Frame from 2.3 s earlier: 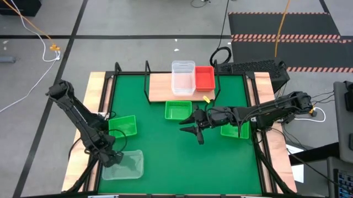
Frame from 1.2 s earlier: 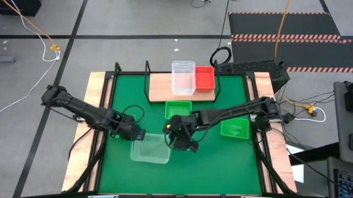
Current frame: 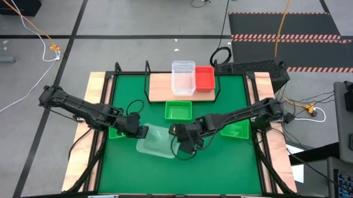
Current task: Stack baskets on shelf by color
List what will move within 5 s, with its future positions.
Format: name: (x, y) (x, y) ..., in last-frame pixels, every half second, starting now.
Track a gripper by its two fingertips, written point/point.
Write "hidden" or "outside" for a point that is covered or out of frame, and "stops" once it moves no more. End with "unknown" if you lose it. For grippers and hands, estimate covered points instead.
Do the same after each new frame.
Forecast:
clear plastic container: (158, 141) (170, 102) (179, 67) (182, 62) (183, 69) (184, 76) stops
robot's left gripper: (142, 137)/(145, 138) (140, 110)/(141, 110) (138, 102)/(138, 104) (139, 109)/(140, 111) (139, 111)/(140, 114) (139, 111)/(140, 114) (138, 110)/(140, 113) (141, 106)/(144, 111) (142, 103)/(145, 107) stops
robot's right gripper: (177, 140)/(177, 140) (184, 114)/(184, 114) (183, 82)/(183, 82) (184, 81)/(184, 80) (187, 87)/(187, 87) (187, 87)/(187, 86) (203, 89)/(205, 84) (230, 131)/(231, 126) (234, 143)/(235, 139) (219, 141)/(218, 136) (222, 124)/(219, 121)

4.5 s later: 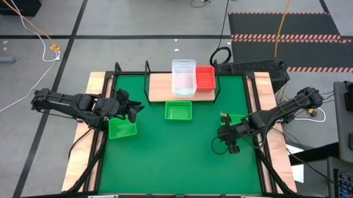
green plastic basket: (235, 126) (235, 124) (232, 125) (223, 129) (214, 134) (208, 136) (206, 138) (186, 133) (163, 110) (159, 81) (158, 81)
robot's left gripper: (142, 103)/(145, 107) (142, 104)/(145, 107) (144, 112)/(148, 114) (145, 108)/(148, 111) (145, 109)/(148, 113) (145, 105)/(149, 109) (146, 108)/(149, 112) (141, 111)/(144, 114) (128, 109)/(131, 113) (126, 106)/(129, 110) (125, 103)/(129, 105)
robot's right gripper: (219, 141)/(218, 136) (222, 124)/(219, 121) (218, 124)/(216, 122) (205, 125)/(205, 125) (206, 132)/(205, 127) (210, 149)/(209, 143) (212, 153)/(211, 148) (182, 152)/(182, 152) (155, 113)/(155, 113) (152, 86)/(152, 86) (154, 91)/(154, 91)

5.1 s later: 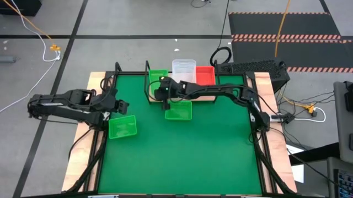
green plastic basket: (178, 111) (178, 111) (178, 111) (178, 111) (178, 111) (178, 111) (180, 111) (176, 108) (163, 100) (150, 72) (155, 69)
robot's right gripper: (154, 93)/(154, 93) (154, 92)/(154, 92) (155, 92)/(155, 90) (154, 91)/(155, 85) (188, 118)/(185, 114) (196, 113)/(194, 112) (192, 111)/(189, 110) (191, 111)/(189, 109) (176, 113)/(176, 113) (154, 85)/(154, 85) (161, 83)/(161, 83)

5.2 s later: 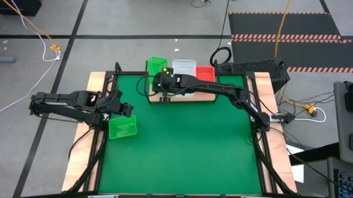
green plastic basket: (157, 70) (159, 72) (161, 75) (162, 78) (162, 78) (162, 78) (162, 78) (161, 78) (160, 77) stops
robot's left gripper: (129, 106)/(133, 108) (129, 108)/(134, 110) (129, 108)/(134, 110) (129, 108)/(134, 110) (143, 98)/(147, 102) (157, 84)/(159, 90) (156, 84)/(156, 90) (156, 86)/(156, 90) (156, 85)/(156, 87) (157, 79)/(157, 80) (155, 84)/(155, 86)
robot's right gripper: (161, 83)/(161, 83) (163, 84)/(163, 84) (163, 85)/(163, 83) (161, 85)/(162, 82) (164, 77)/(165, 73) (188, 87)/(189, 84) (192, 94)/(192, 92) stops

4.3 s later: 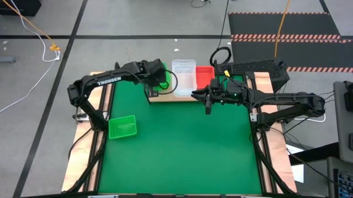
robot's left gripper: (157, 81)/(157, 82) (157, 81)/(157, 82) (154, 86)/(154, 90) (157, 84)/(157, 86) (162, 83)/(163, 90) (160, 88)/(160, 94) (159, 92)/(159, 96) (162, 89)/(162, 94) (161, 87)/(162, 91) (145, 78)/(148, 82) (114, 89)/(118, 91)
robot's right gripper: (192, 94)/(192, 91) (192, 93)/(192, 91) (192, 92)/(193, 90) (192, 90)/(193, 88) (192, 90)/(193, 88) (192, 91)/(192, 89) (192, 90)/(193, 88) (192, 90)/(193, 88) (192, 91)/(192, 89) (171, 98)/(171, 96) (139, 124)/(137, 121)

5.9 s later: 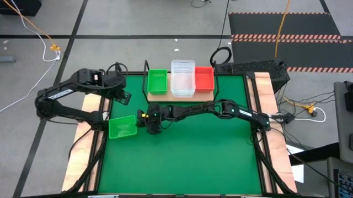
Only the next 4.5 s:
green plastic basket: (122, 127) (122, 127) (122, 127) (123, 124) (128, 123) (132, 121) (136, 120) (139, 119) (146, 102) (153, 67)
robot's right gripper: (137, 126)/(135, 125) (137, 126)/(135, 125) (138, 130)/(134, 127) (137, 129)/(137, 128) (154, 131)/(154, 131) (149, 125)/(148, 122) (149, 128)/(145, 123) (150, 127)/(150, 126) (159, 118)/(159, 118) (160, 72)/(160, 72)

